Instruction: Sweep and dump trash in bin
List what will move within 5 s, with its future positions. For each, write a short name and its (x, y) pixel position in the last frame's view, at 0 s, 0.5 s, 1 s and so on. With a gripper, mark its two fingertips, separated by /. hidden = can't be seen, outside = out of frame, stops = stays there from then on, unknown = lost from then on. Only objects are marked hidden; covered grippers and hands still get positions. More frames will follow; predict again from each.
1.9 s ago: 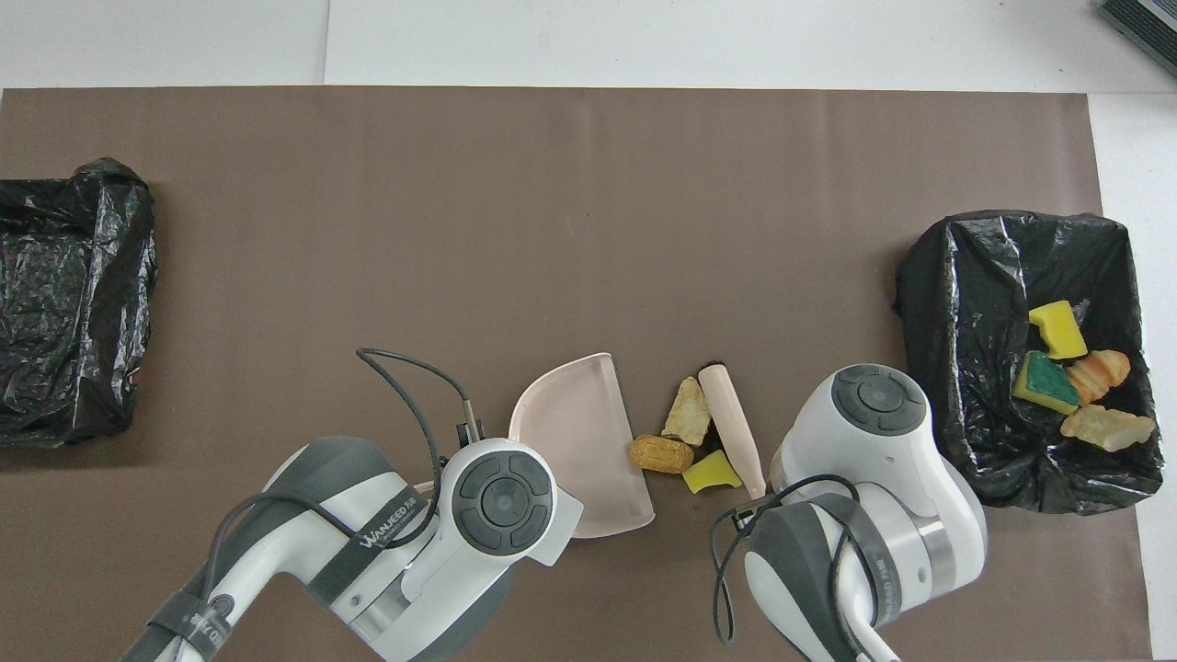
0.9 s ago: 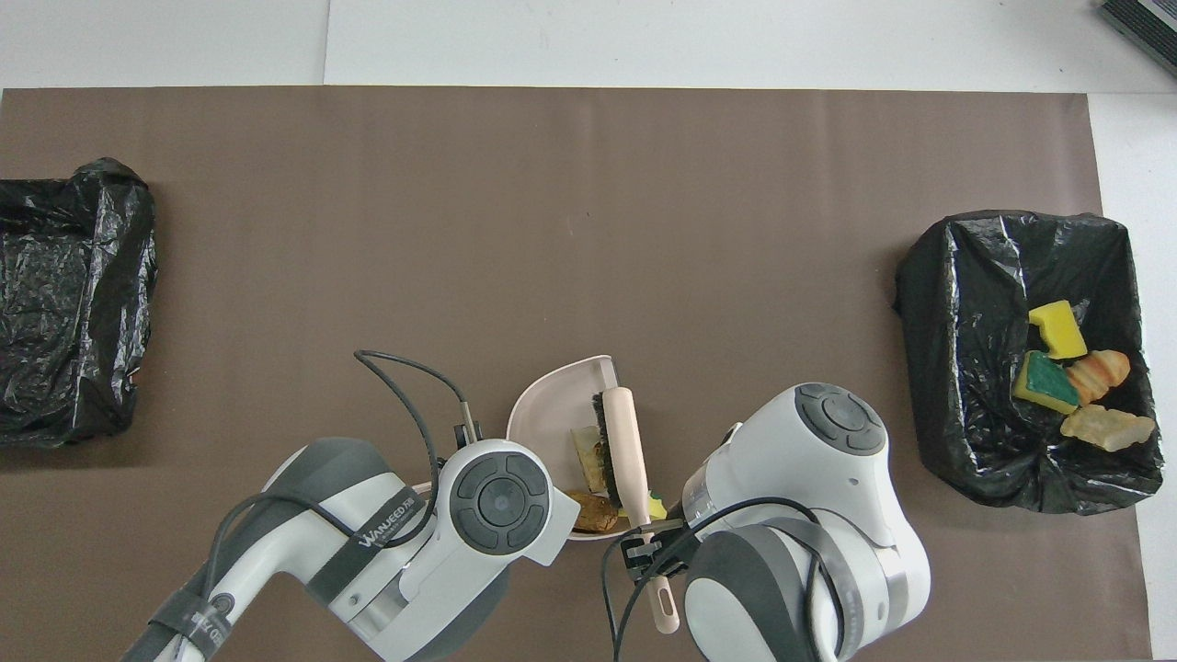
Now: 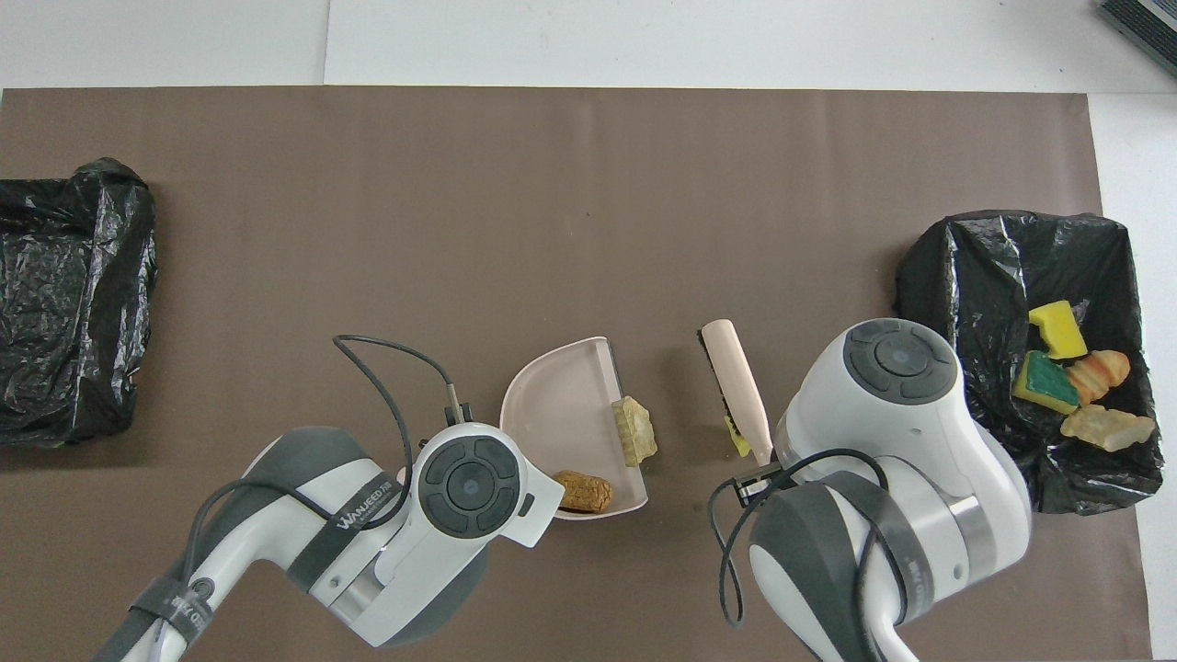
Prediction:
pink dustpan: (555, 436) (555, 436) (555, 436) (555, 436) (555, 437) (554, 444) (550, 450) (544, 451) (510, 412) (469, 372) (394, 349)
pink hand brush: (756, 438) (668, 412) (664, 397) (744, 421) (734, 471) (674, 503) (675, 501) (709, 491) (715, 487) (715, 487) (689, 500)
yellow and green sponge: (741, 436) (664, 443) (668, 443) (668, 443) (668, 445) (626, 459) (626, 466) (619, 472) (587, 438) (551, 402) (479, 376)
brown nugget: (581, 491) (581, 491) (581, 491) (581, 491) (581, 494) (578, 501) (573, 508) (560, 508) (522, 471) (480, 435) (407, 415)
pale pastry piece: (633, 430) (631, 430) (633, 430) (633, 430) (633, 432) (583, 445) (583, 451) (579, 454) (546, 418) (506, 379) (431, 356)
robot's left gripper: (475, 472)/(469, 448) (474, 472)/(469, 448) (474, 472)/(469, 448) (474, 472)/(469, 448) (474, 473)/(469, 449) (470, 480)/(465, 456) (467, 479)/(464, 455) (461, 472)/(459, 447) (424, 428)/(424, 404) (326, 367)/(326, 341) (174, 350)/(172, 323)
robot's right gripper: (750, 471)/(732, 476) (683, 483)/(665, 484) (674, 469)/(656, 468) (788, 493)/(768, 497) (755, 548)/(736, 555) (680, 579)/(661, 584) (708, 568)/(689, 575) (757, 563)/(736, 572) (767, 559)/(746, 567) (767, 558)/(746, 566) (667, 590)/(645, 591)

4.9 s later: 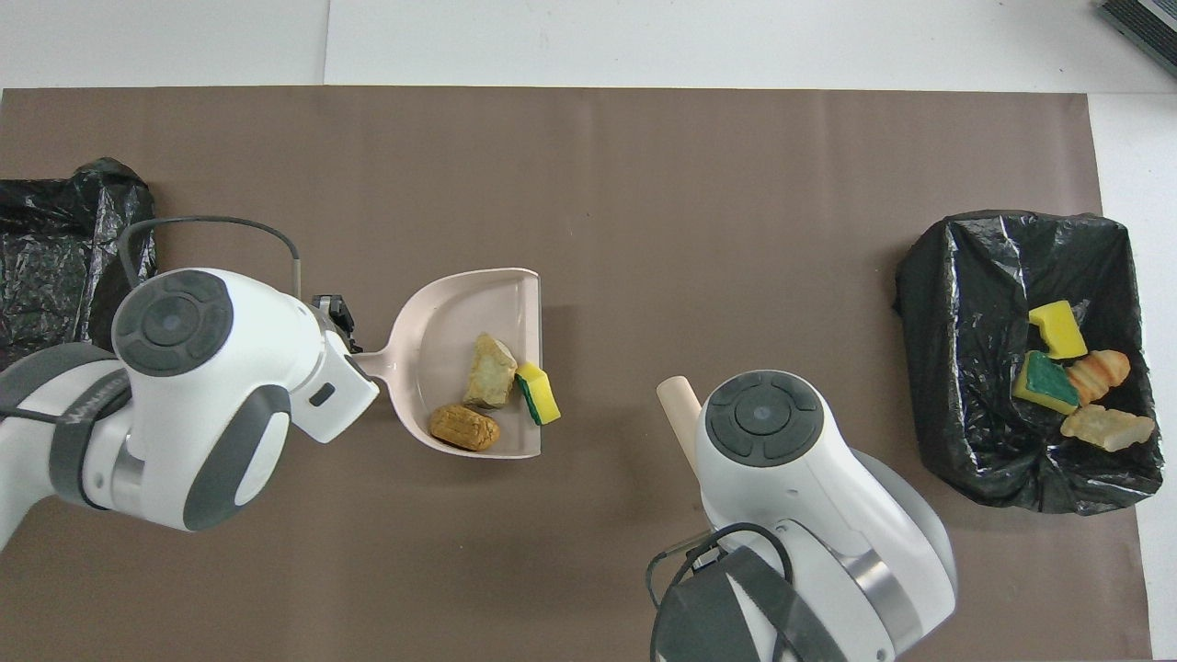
pink dustpan: (452, 362) (225, 309) (137, 298) (53, 316) (4, 327) hidden hidden hidden hidden (23, 239) (169, 237)
pink hand brush: (715, 487) (613, 537) (600, 557) stops
yellow and green sponge: (537, 393) (312, 324) (216, 313) hidden hidden hidden hidden (14, 334) (4, 331) stops
brown nugget: (463, 427) (244, 383) (159, 375) hidden hidden hidden hidden (10, 405) stops
pale pastry piece: (489, 370) (262, 318) (177, 307) hidden hidden hidden hidden hidden (40, 298) stops
robot's left gripper: (208, 346)/(206, 319) (85, 354)/(82, 327) outside outside outside outside outside outside outside outside (53, 242)/(53, 211)
robot's right gripper: (708, 571)/(686, 574) (612, 630)/(591, 629) (610, 637)/(590, 637) (609, 622)/(590, 621) (625, 619)/(566, 617) (644, 528)/(570, 525) (751, 425)/(671, 432) (863, 352)/(776, 352) (955, 334)/(861, 324) (1120, 347)/(1012, 333) outside/(1093, 353)

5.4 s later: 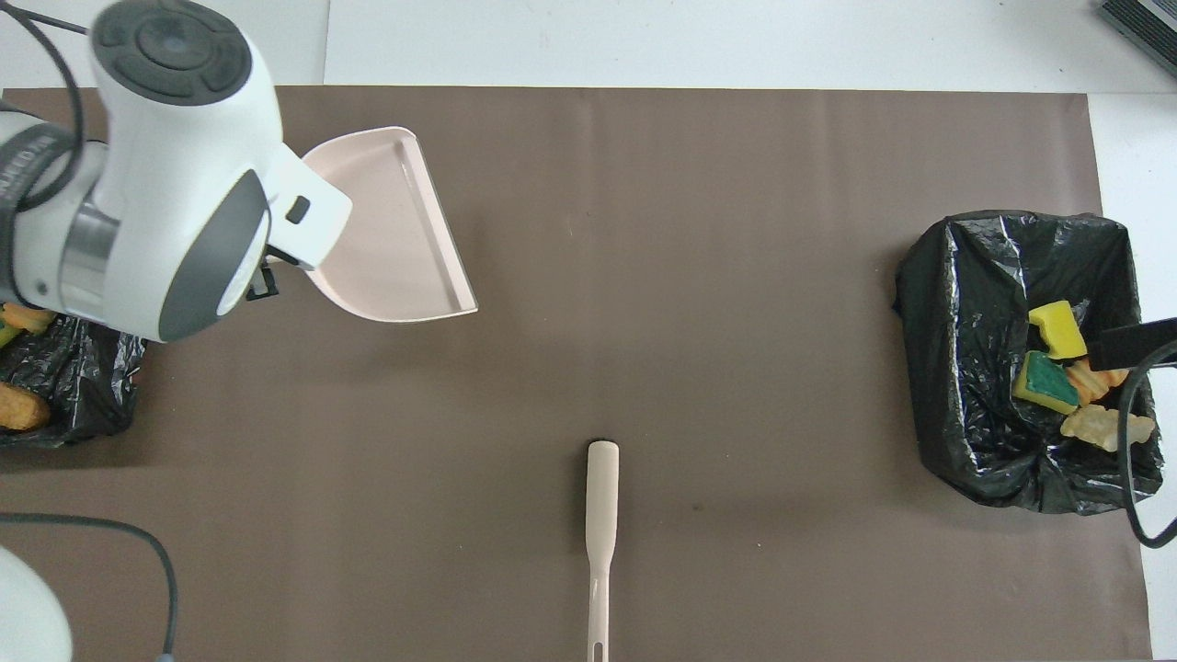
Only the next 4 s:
pink dustpan: (371, 232) (470, 232) (588, 232) (605, 237) (612, 254) stops
robot's left gripper: (318, 287)/(306, 262) (508, 310)/(485, 299) (589, 321)/(564, 318) (612, 319)/(589, 318) (621, 324)/(597, 323) (619, 300)/(551, 301) (467, 275)/(388, 274) (278, 316)/(181, 304) (127, 344)/(11, 328)

